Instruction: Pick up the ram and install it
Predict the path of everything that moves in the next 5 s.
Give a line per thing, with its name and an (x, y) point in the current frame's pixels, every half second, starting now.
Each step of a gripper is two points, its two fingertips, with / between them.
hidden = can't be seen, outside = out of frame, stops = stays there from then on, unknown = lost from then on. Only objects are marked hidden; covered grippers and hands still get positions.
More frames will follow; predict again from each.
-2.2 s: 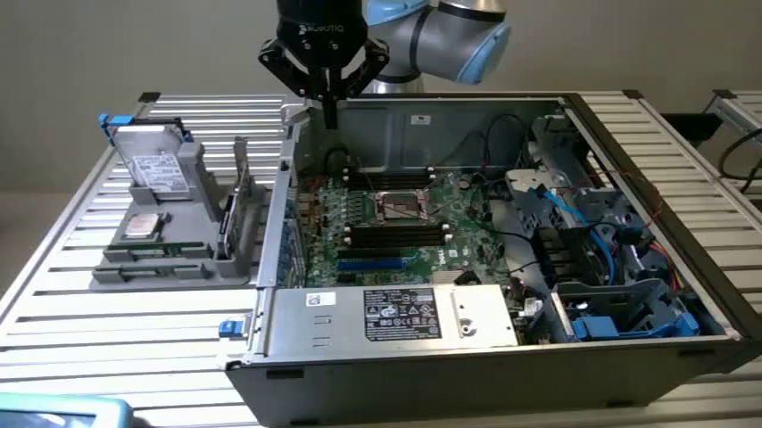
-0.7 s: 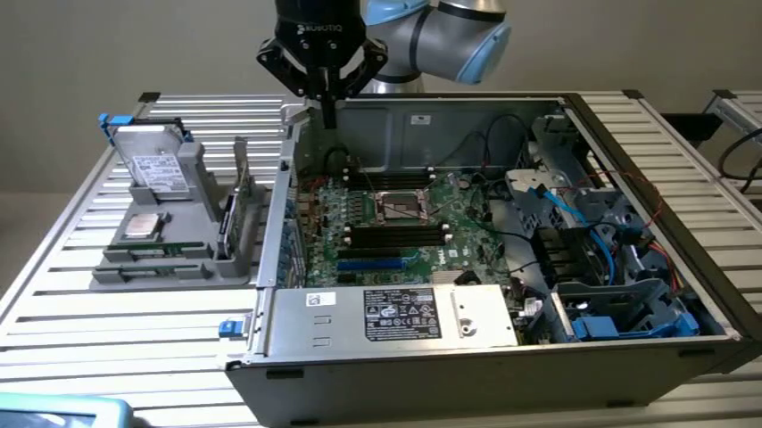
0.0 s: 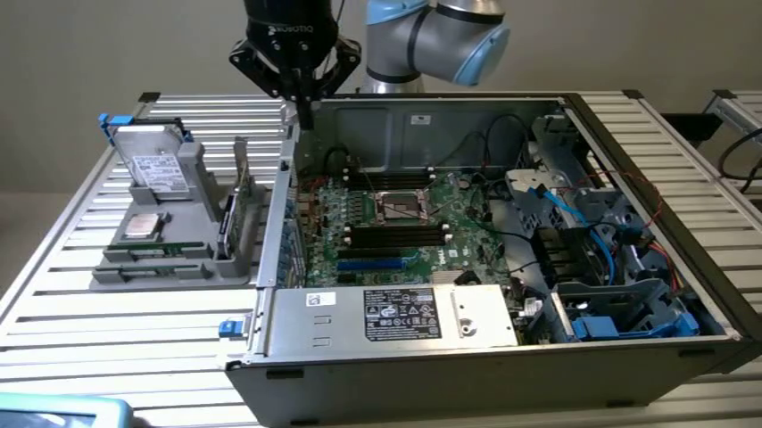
gripper: (309, 125)/(309, 125) (289, 126)/(289, 126) (269, 128)/(268, 128) (250, 130)/(249, 130) (232, 131)/(231, 131) (211, 133)/(210, 133) (189, 135)/(189, 135) (170, 141)/(169, 141) (152, 148)/(151, 148) (135, 155)/(134, 155) (130, 163)/(129, 163)

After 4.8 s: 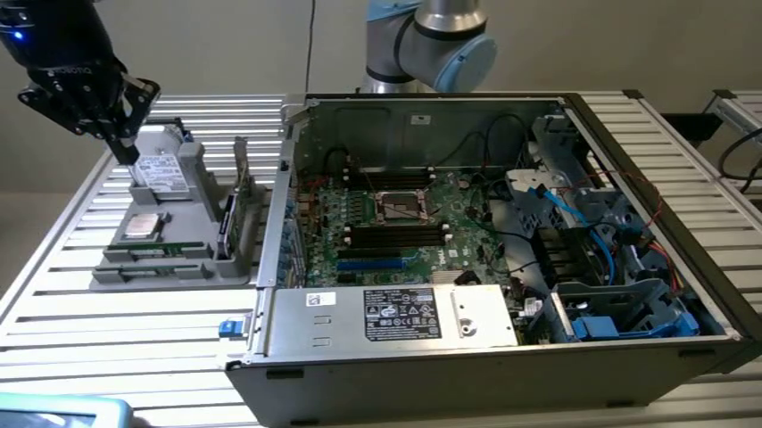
gripper: (131, 160)/(130, 160) (129, 168)/(129, 168) (131, 175)/(130, 175) (133, 178)/(132, 178) (133, 178)/(132, 178) (133, 178)/(132, 178) (134, 178)/(131, 179) (139, 178)/(126, 179) stops

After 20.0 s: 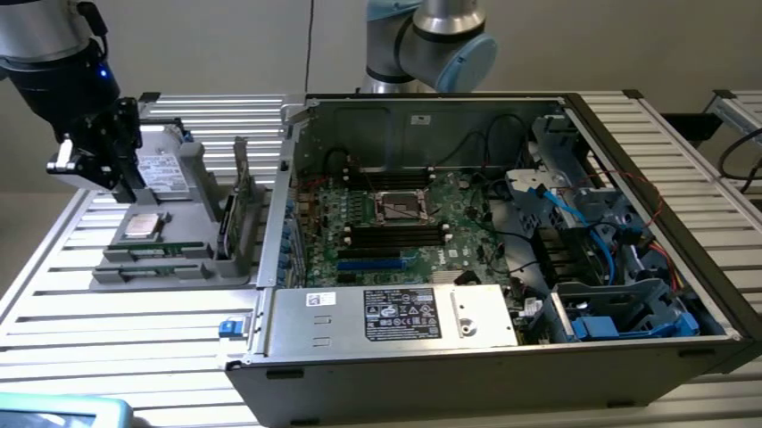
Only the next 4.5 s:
gripper: (136, 188)/(127, 201) (134, 195)/(126, 208) (132, 206)/(123, 220) (129, 222)/(121, 237) (132, 227)/(124, 242) (135, 232)/(127, 247) (137, 239)/(129, 254) (139, 247)/(131, 262) (142, 251)/(134, 266) (144, 252)/(137, 267)

